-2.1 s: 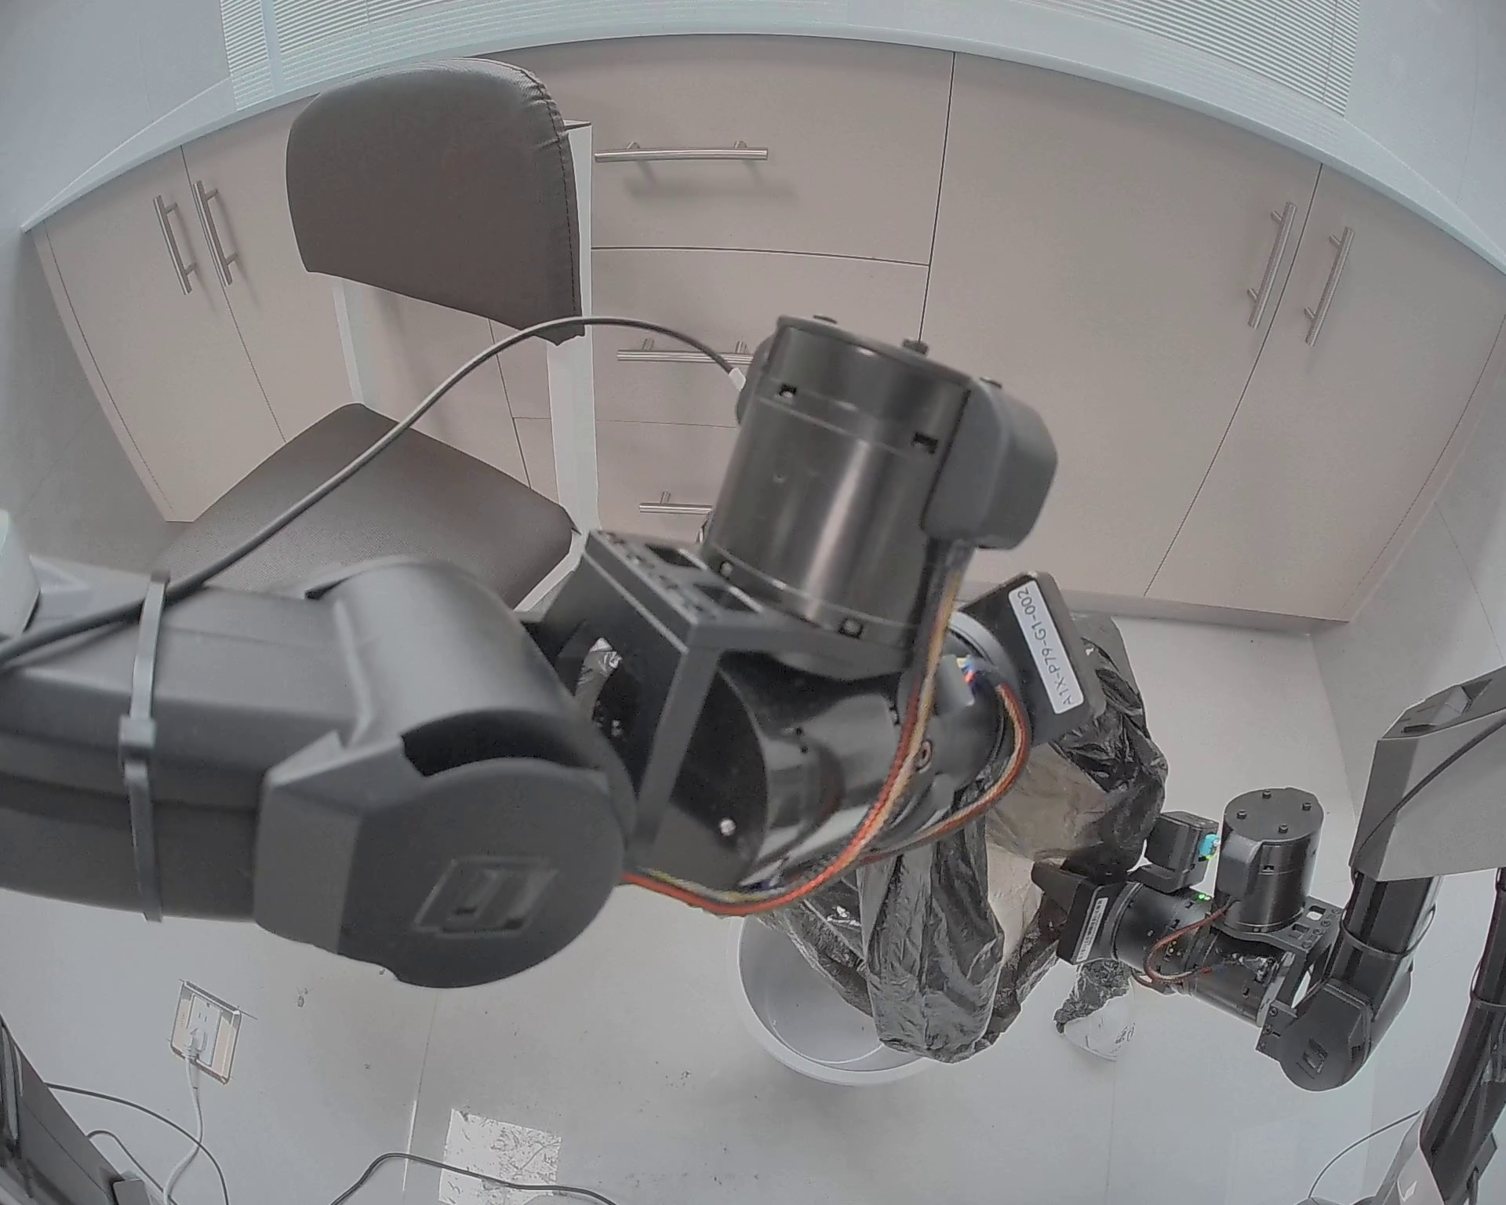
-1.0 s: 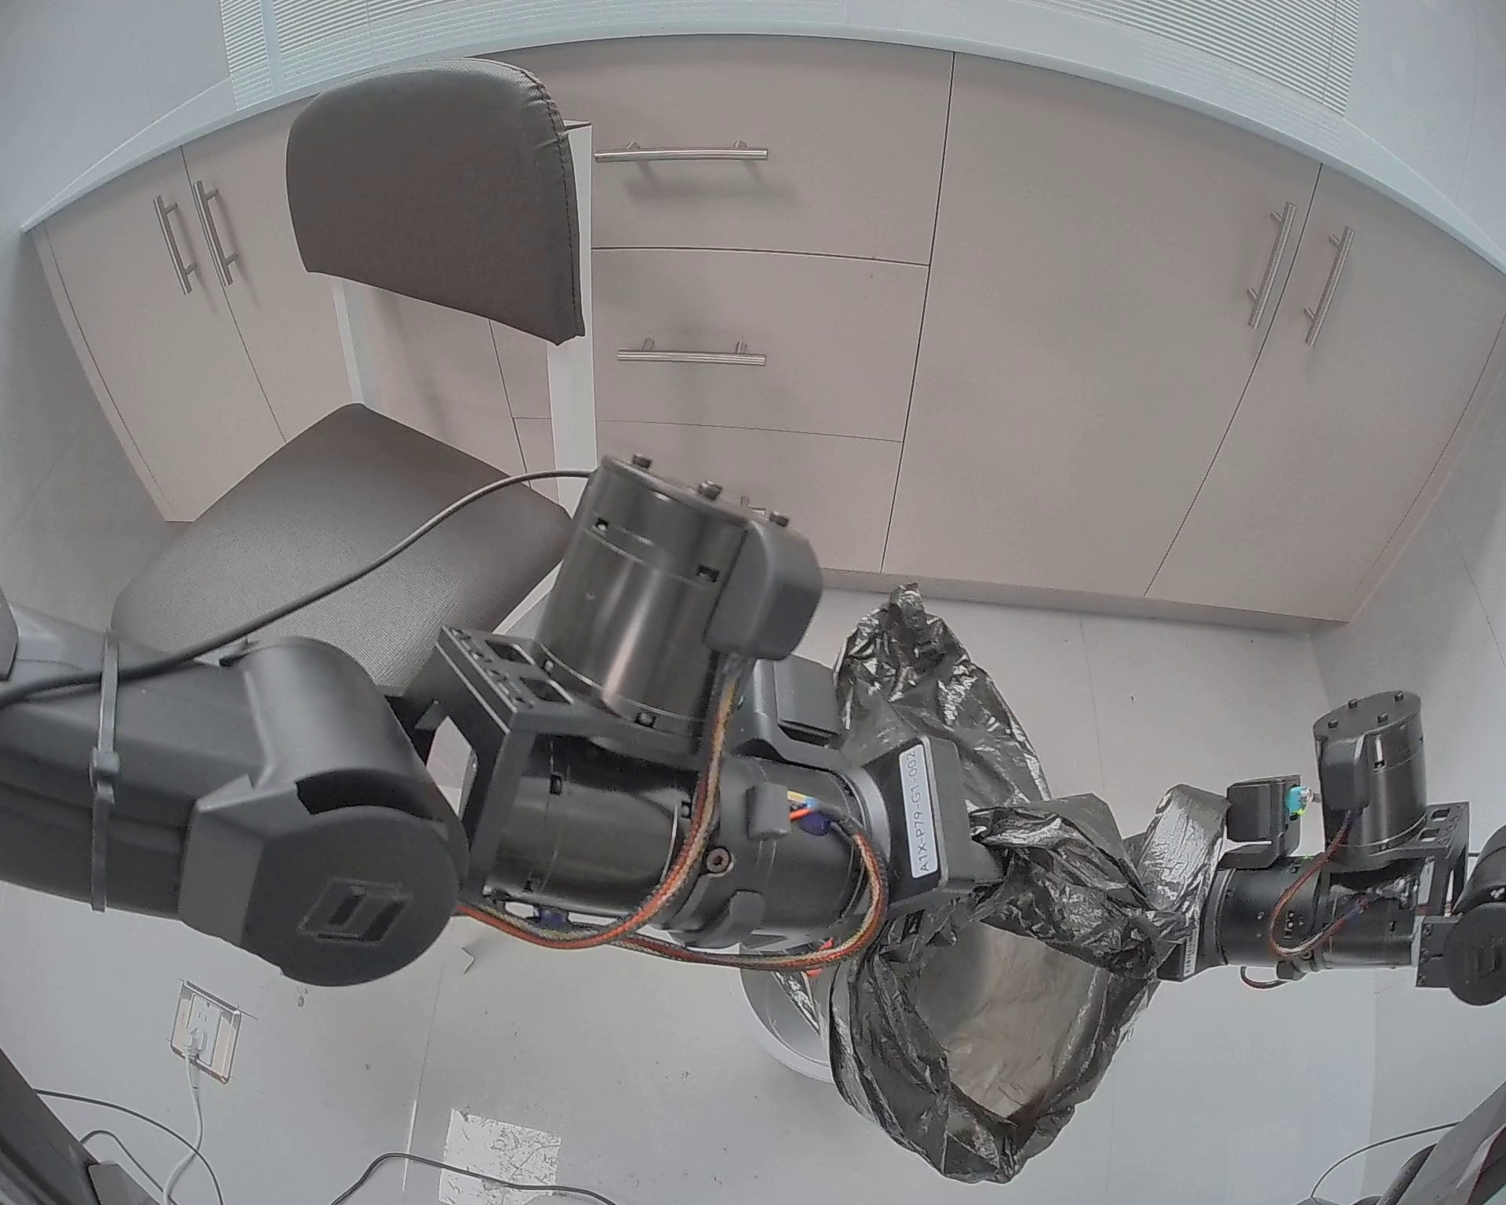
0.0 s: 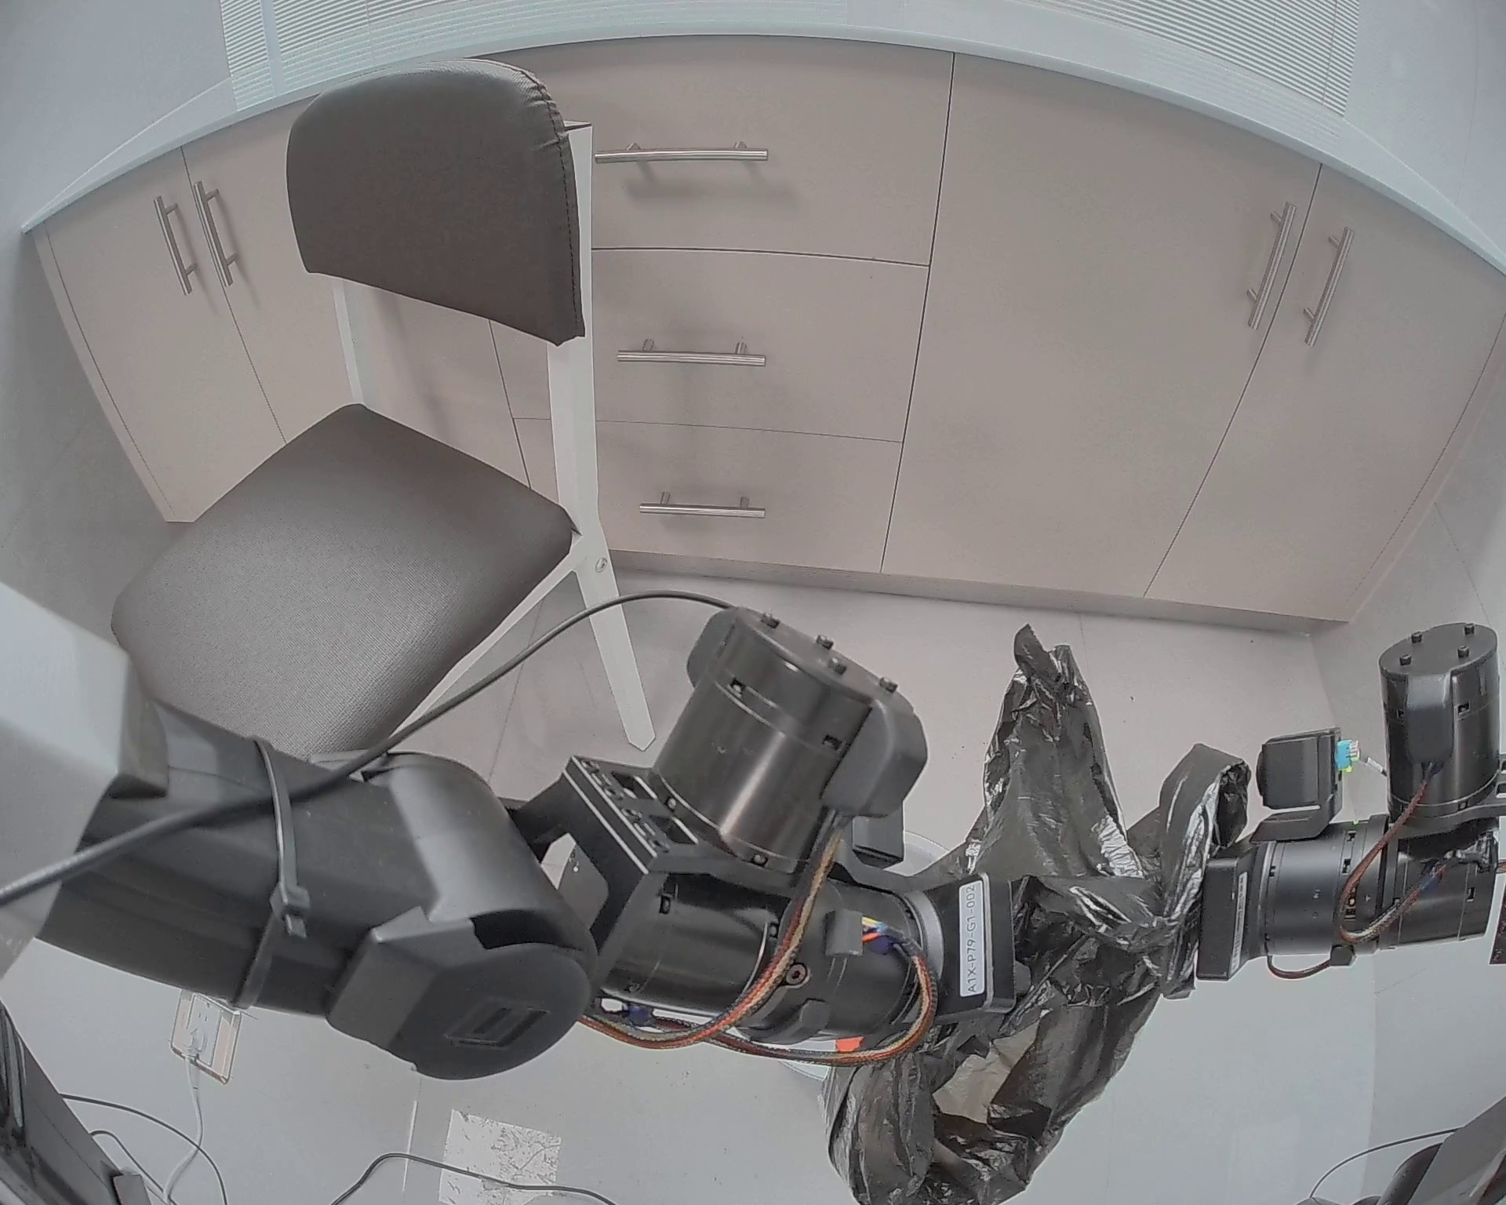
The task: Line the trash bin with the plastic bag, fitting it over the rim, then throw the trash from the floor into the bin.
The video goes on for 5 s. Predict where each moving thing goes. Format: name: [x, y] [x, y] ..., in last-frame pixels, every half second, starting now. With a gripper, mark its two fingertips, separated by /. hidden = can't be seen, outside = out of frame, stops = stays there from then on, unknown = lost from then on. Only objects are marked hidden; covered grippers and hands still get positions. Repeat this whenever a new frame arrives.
black plastic bag: [1028, 946] [941, 953] [901, 1017] [884, 1019] [864, 1012] [864, 1012] [864, 1019] [848, 1013] stops
robot's left gripper: [1019, 983]/[1027, 981] [950, 1005]/[957, 1003] [888, 1023]/[894, 1021] [868, 1033]/[874, 1032] [836, 963]/[842, 961] [790, 928]/[794, 926] [782, 942]/[787, 941] [782, 950]/[787, 948] stops
robot's right gripper: [1099, 883]/[1102, 882] [1015, 888]/[1018, 886] [980, 1004]/[984, 1002] [954, 1007]/[958, 1006] [944, 1006]/[948, 1005] [978, 1046]/[982, 1045] [996, 1056]/[1000, 1055] [950, 1081]/[1037, 1045] [951, 947]/[1039, 913] [912, 799]/[1009, 787] [883, 766]/[977, 756]

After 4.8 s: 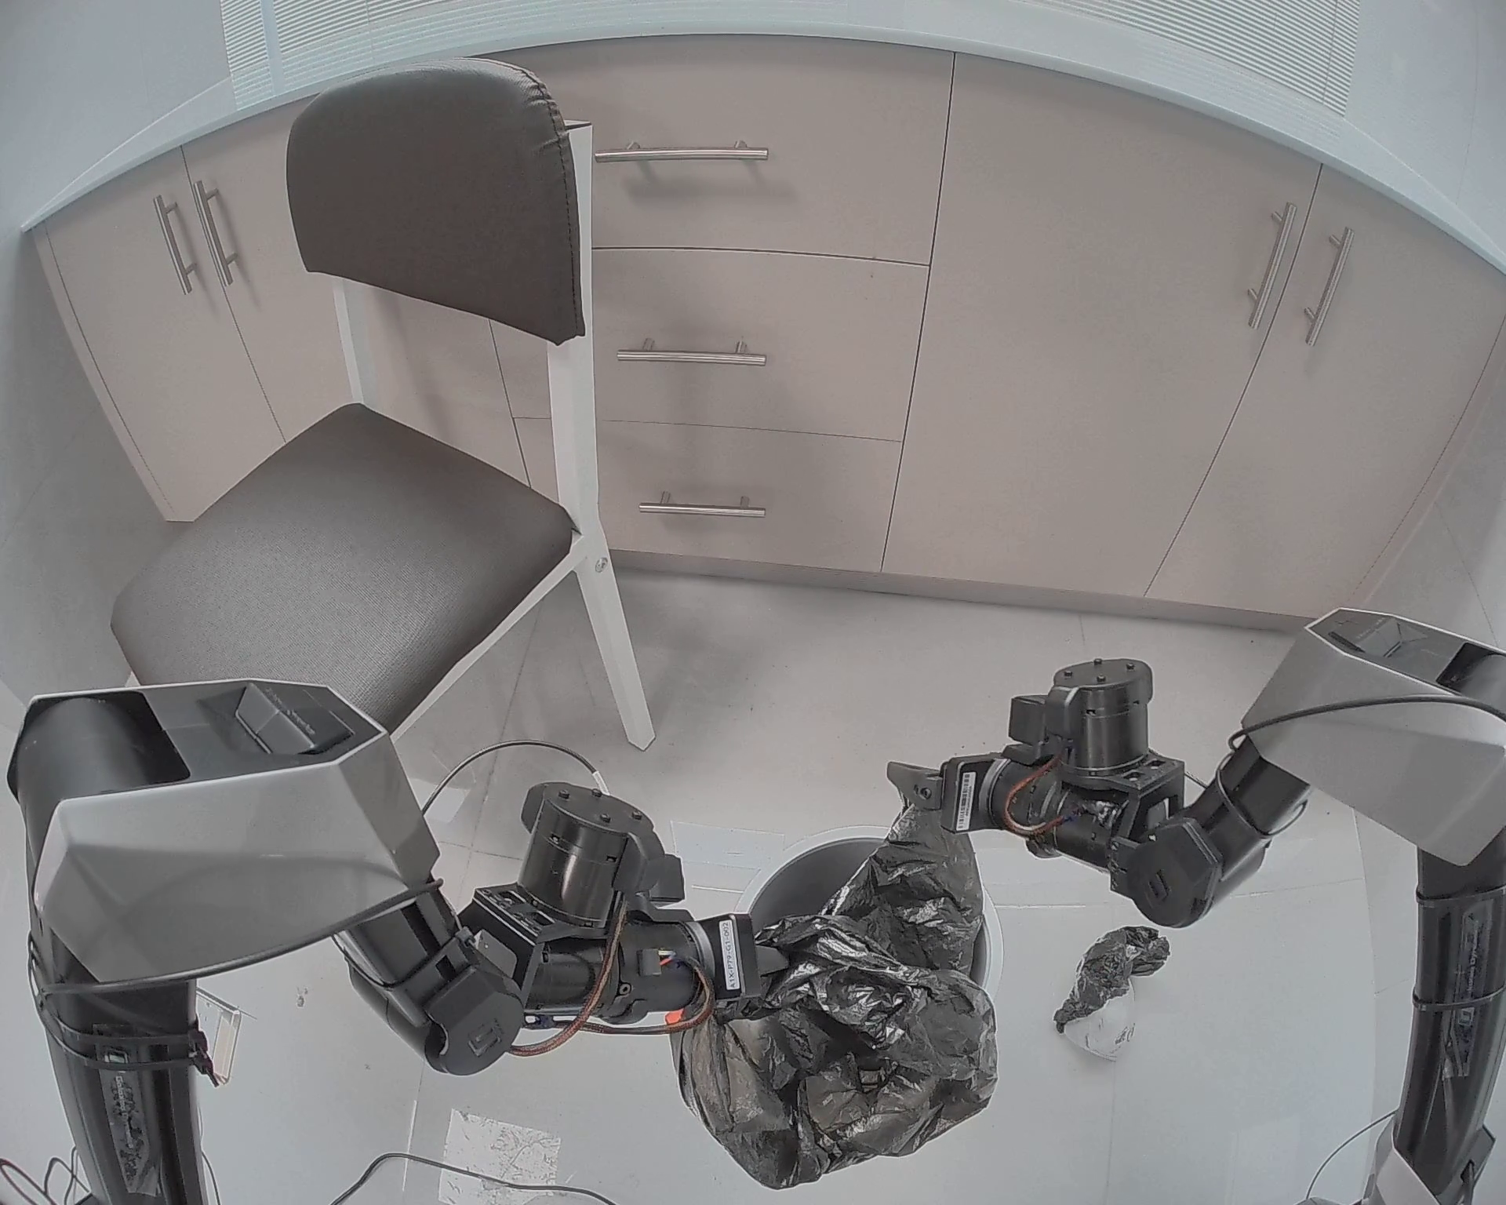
robot's left gripper: [781, 958]/[786, 957] [781, 959]/[785, 958] [781, 959]/[786, 958] [781, 958]/[785, 958] [781, 958]/[786, 957] [781, 959]/[785, 958] [780, 956]/[784, 956] [780, 954]/[785, 953] [783, 948]/[787, 947] [786, 945]/[790, 944] [797, 911]/[801, 910]
robot's right gripper: [895, 764]/[991, 754] [877, 808]/[968, 797] [913, 834]/[917, 833] [891, 882]/[895, 881] [895, 892]/[900, 891] [854, 895]/[947, 877] [894, 870]/[990, 862] [955, 1016]/[1043, 967] [929, 1066]/[1013, 1012] [899, 1031]/[981, 980] [936, 986]/[940, 984]

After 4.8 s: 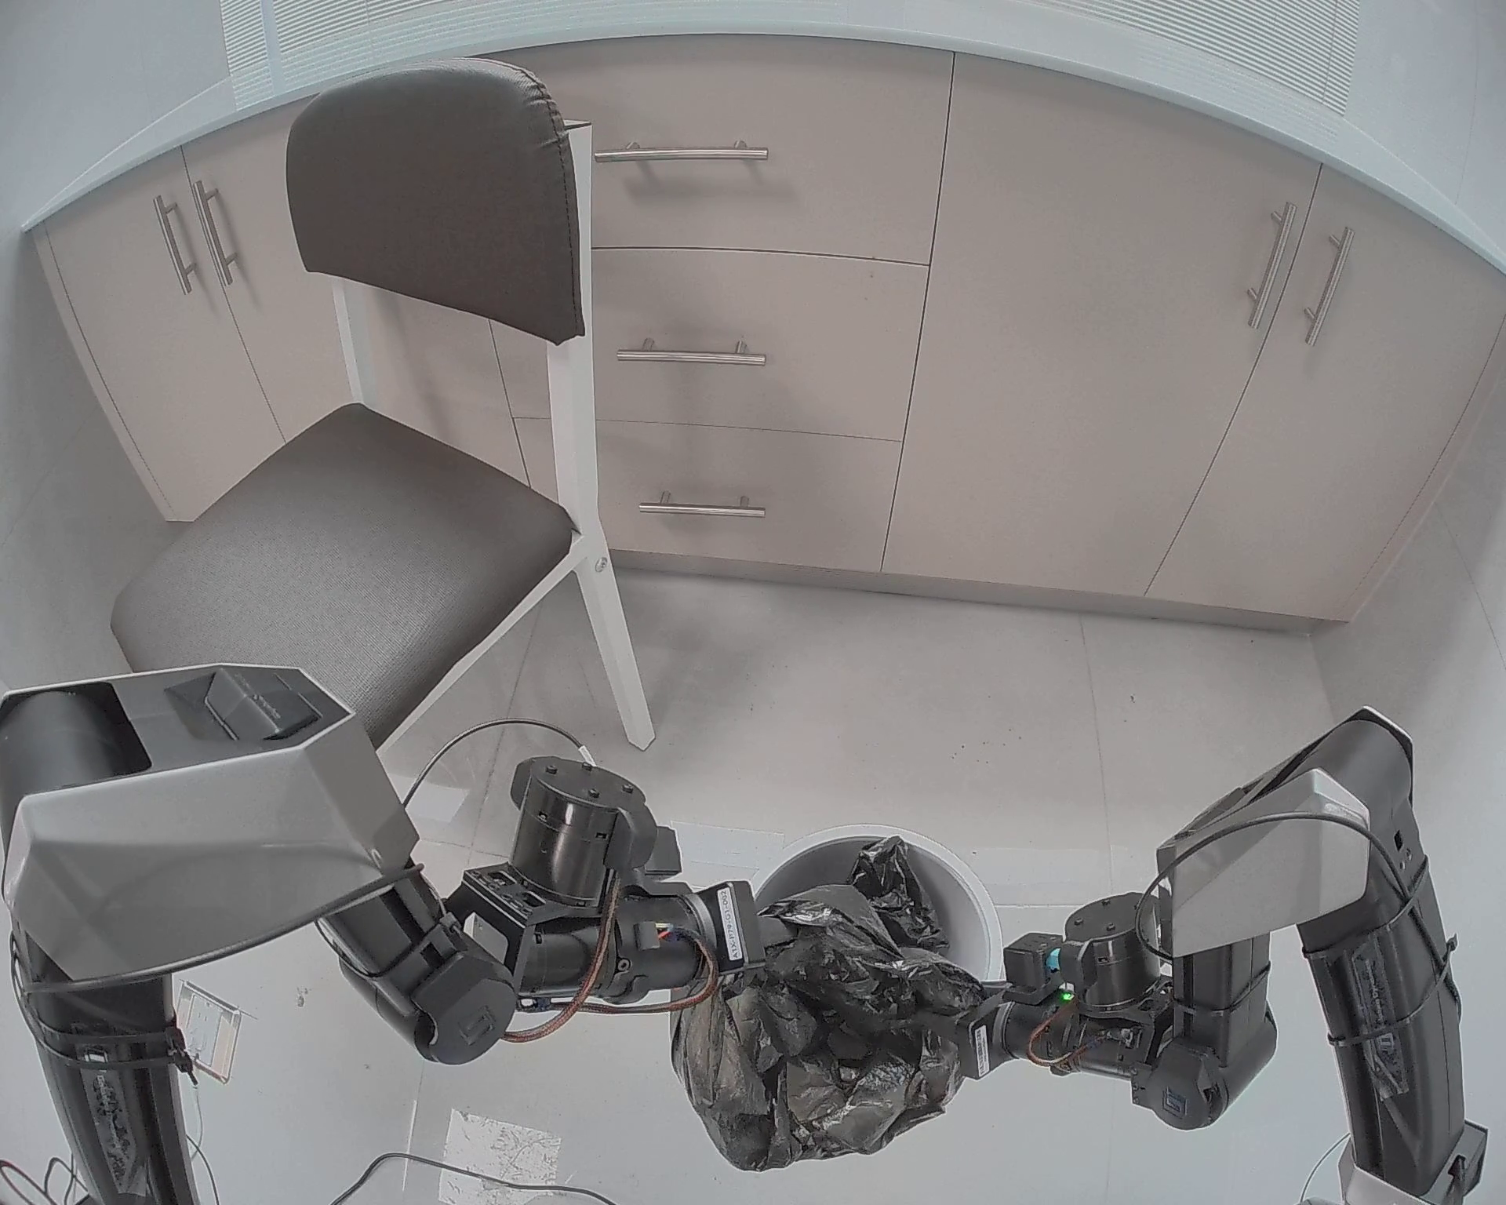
black plastic bag: [828, 1010] [842, 995] [855, 981] [866, 969] [865, 967] [864, 966] [862, 959] stops
robot's left gripper: [789, 930]/[793, 928] [817, 883]/[821, 882] [800, 888]/[804, 888] [782, 869]/[786, 869] [779, 866]/[783, 866] [768, 869]/[785, 871] [714, 860]/[812, 858] [696, 850]/[797, 847] [697, 852]/[797, 849] [684, 850]/[785, 846] [678, 850]/[780, 846]
robot's right gripper: [922, 1010]/[959, 989] [957, 967]/[961, 965] [992, 939]/[996, 937] [1004, 872]/[1007, 871] [998, 861]/[1001, 860] [984, 865]/[988, 863] [972, 846]/[976, 844] [952, 812]/[956, 811] [930, 824]/[978, 806] [904, 837]/[990, 806] [910, 814]/[999, 784]

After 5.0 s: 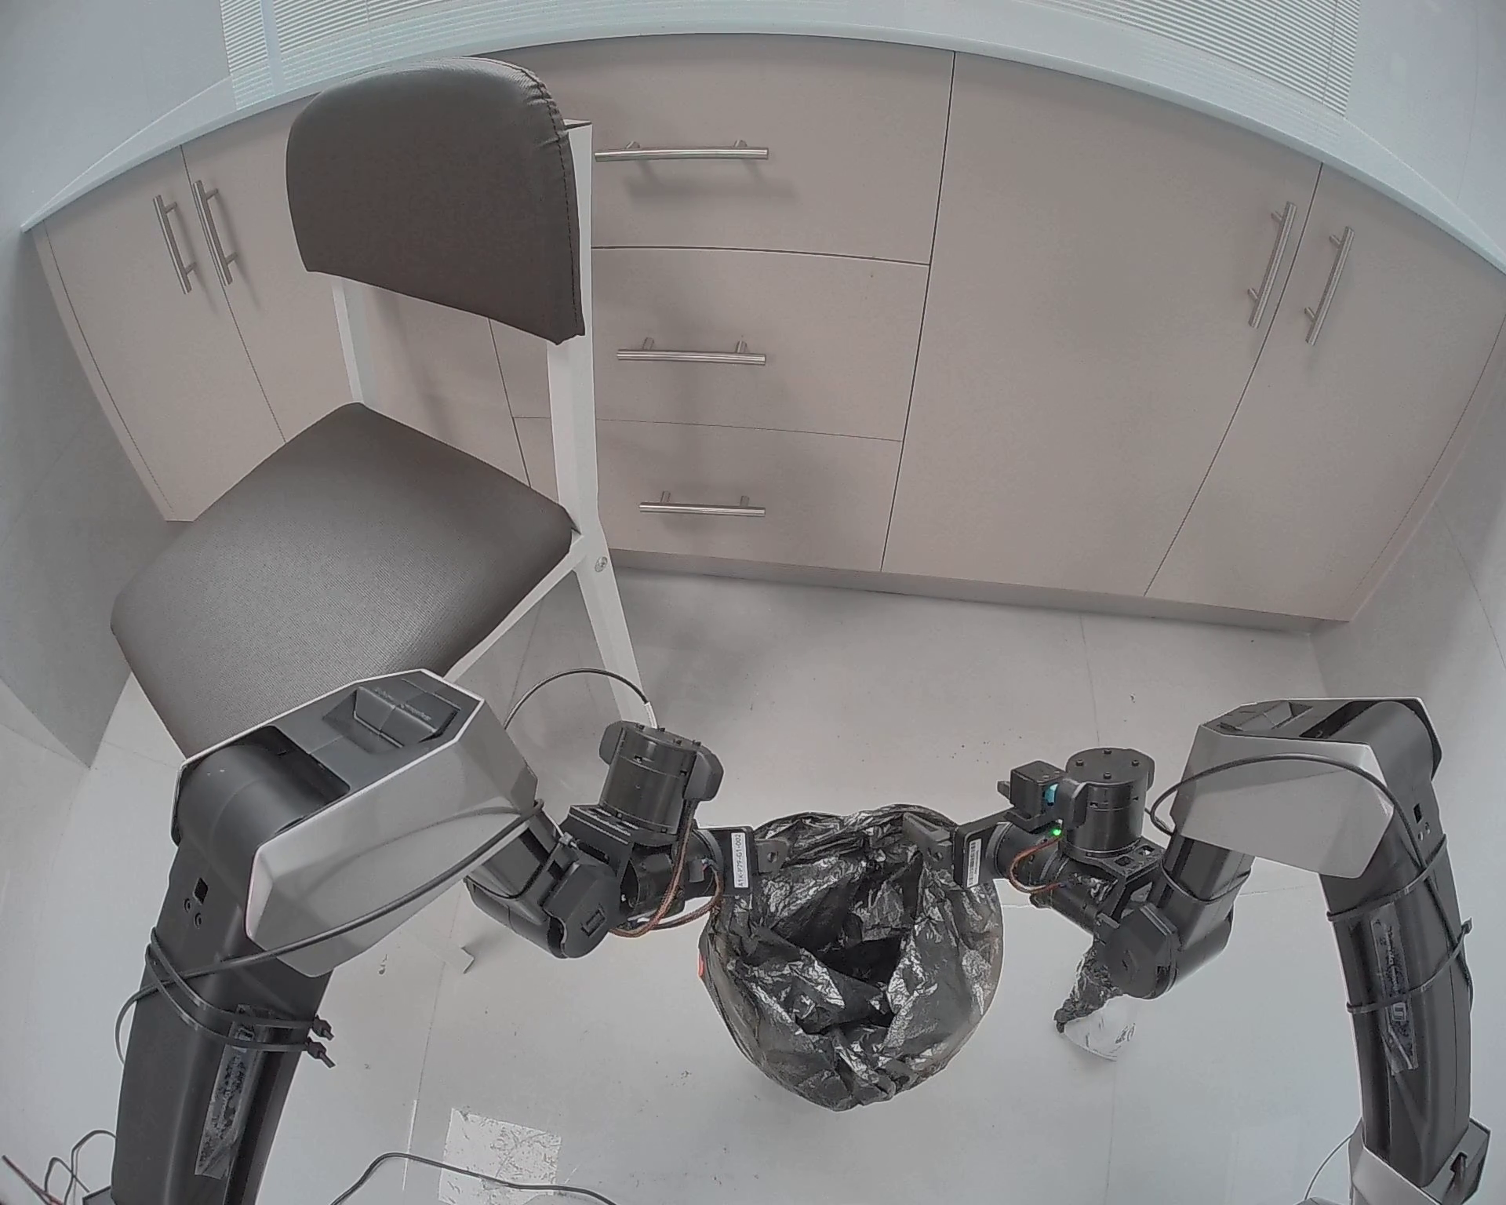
robot's left gripper: [678, 850]/[780, 846] [655, 832]/[756, 815] [654, 837]/[755, 817] [652, 841]/[752, 817] [660, 841]/[760, 820] [657, 854]/[758, 834] [703, 893]/[810, 897] [683, 910]/[791, 926] [682, 908]/[790, 919] [682, 939]/[798, 939] [653, 970]/[760, 976]
robot's right gripper: [910, 814]/[999, 784] [905, 811]/[995, 780] [875, 846]/[965, 808] [877, 819]/[967, 785] [874, 794]/[963, 762] [878, 792]/[967, 762] [887, 832]/[978, 804] [897, 868]/[986, 845] [927, 851]/[1020, 840] [900, 853]/[995, 843] [1017, 747]/[1104, 759]

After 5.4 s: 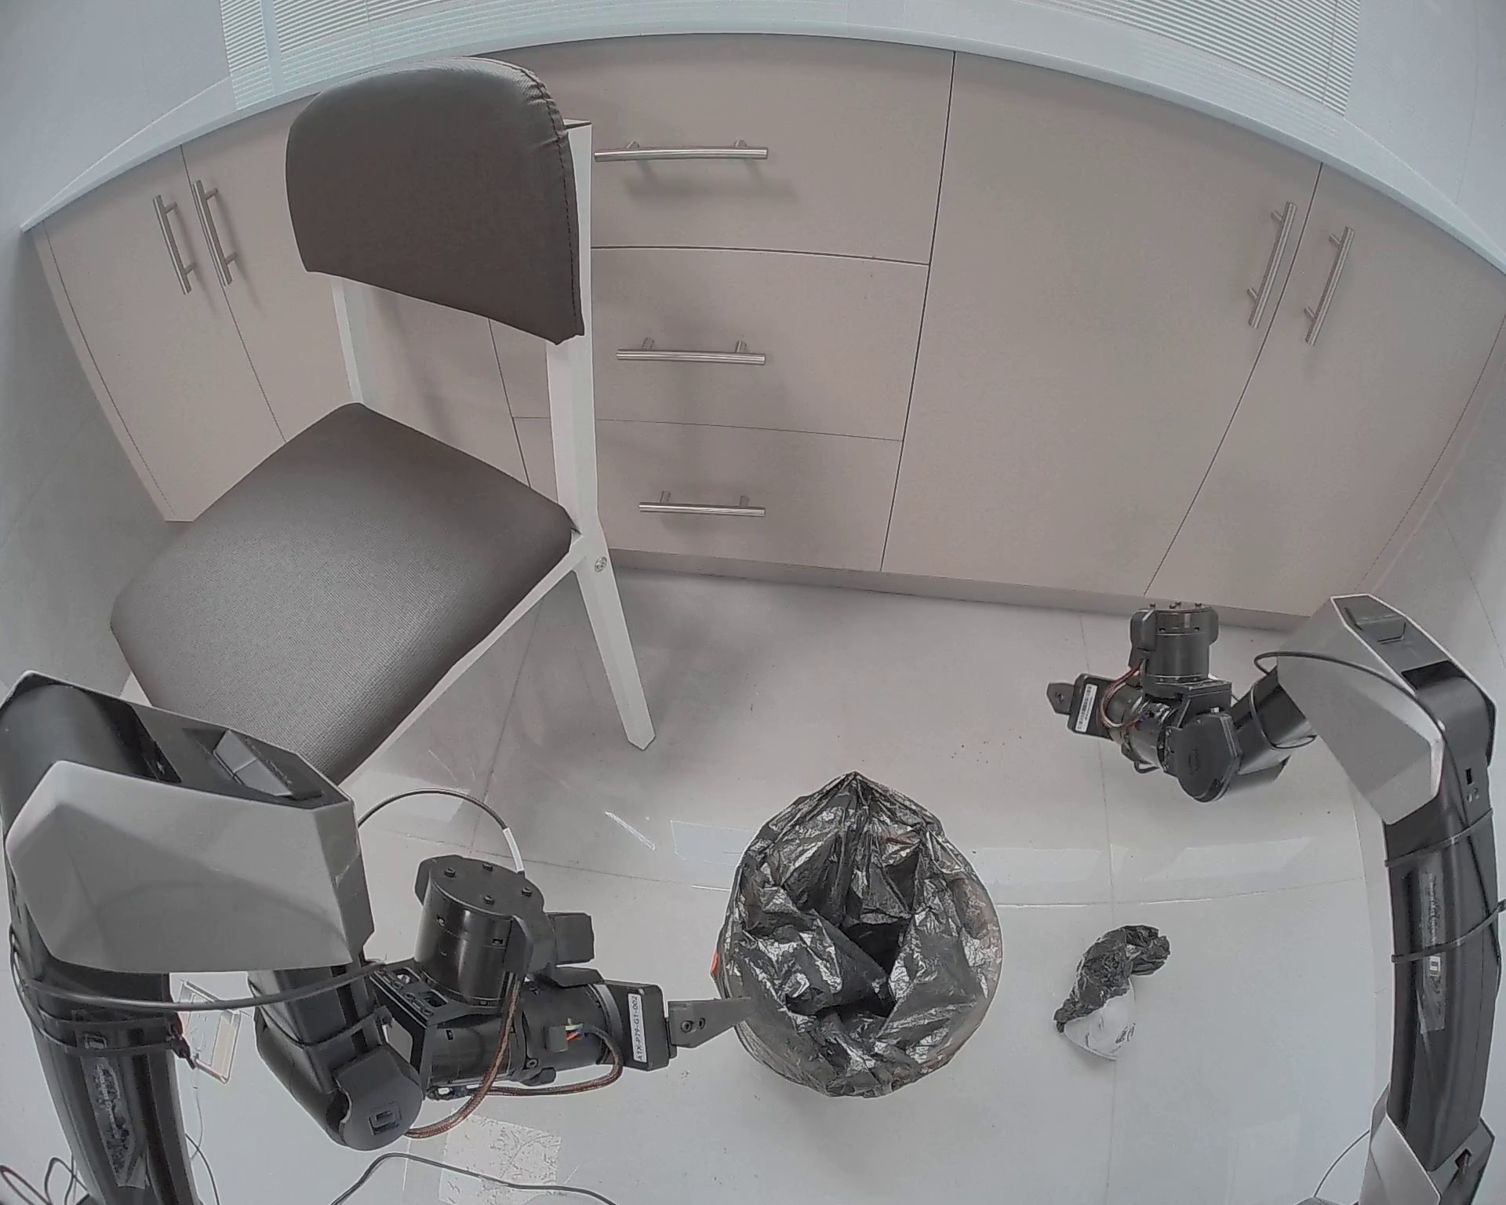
crumpled black and white trash: [1106, 988] [1106, 988] [1106, 988] [1103, 990] [1100, 992] [1115, 1020] [1143, 1064] [1111, 1030] [1064, 976] [1017, 923] [941, 913]
robot's left gripper: [646, 995]/[746, 1004] [642, 1016]/[737, 1034] [638, 1026]/[733, 1044] stops
robot's right gripper: [1056, 691]/[1137, 706] [1094, 891]/[1168, 891] [1093, 939]/[1165, 949] [1084, 943]/[1157, 952] [1072, 948]/[1147, 951] [1103, 956]/[1114, 956] [1126, 1024]/[1130, 1023] [1152, 928]/[1157, 927] [1092, 842]/[1099, 840] [958, 851]/[965, 848] [875, 853]/[881, 850]

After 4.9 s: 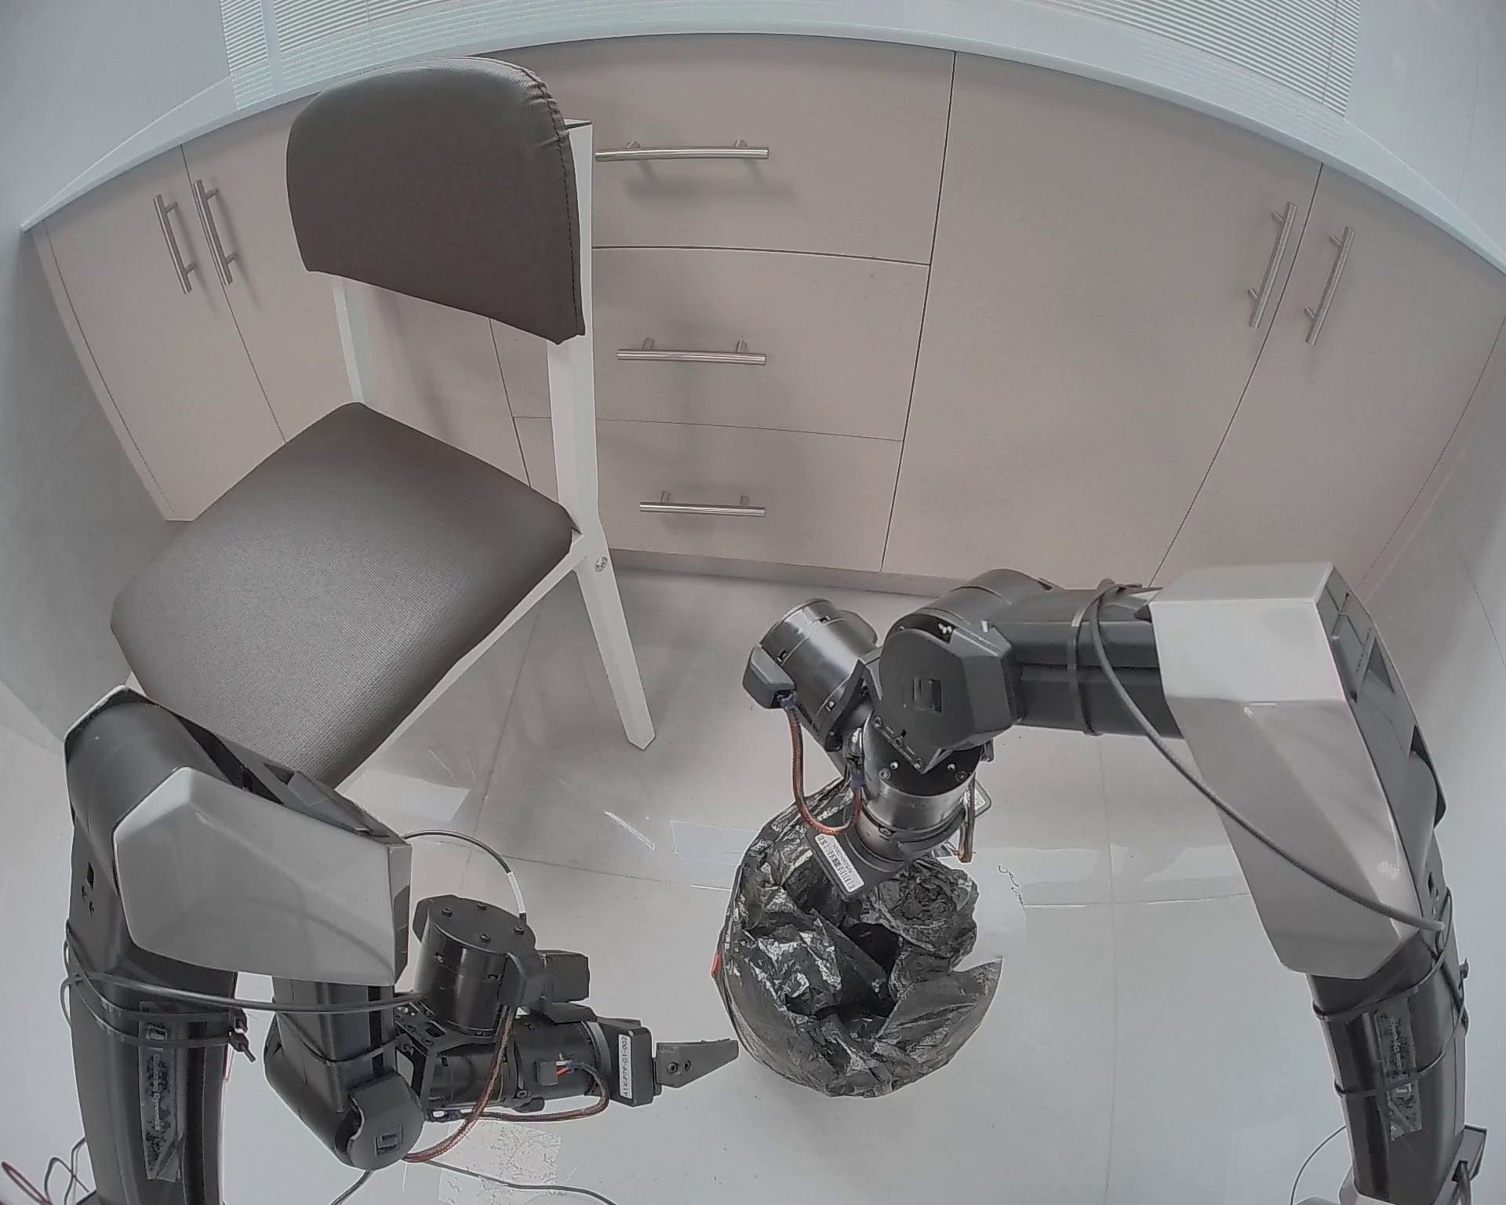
crumpled black and white trash: [946, 913] [922, 911] [908, 934] [905, 943] [901, 958] [900, 956] [901, 959] [897, 972] stops
robot's right gripper: [884, 854]/[890, 850] [858, 862]/[864, 858] [845, 880]/[851, 876] [845, 897]/[851, 893] [800, 945]/[898, 874] [825, 922]/[872, 889] [847, 911]/[852, 908] [853, 943]/[857, 941] [867, 983]/[871, 980] [870, 995]/[874, 993] [857, 953]/[861, 951]

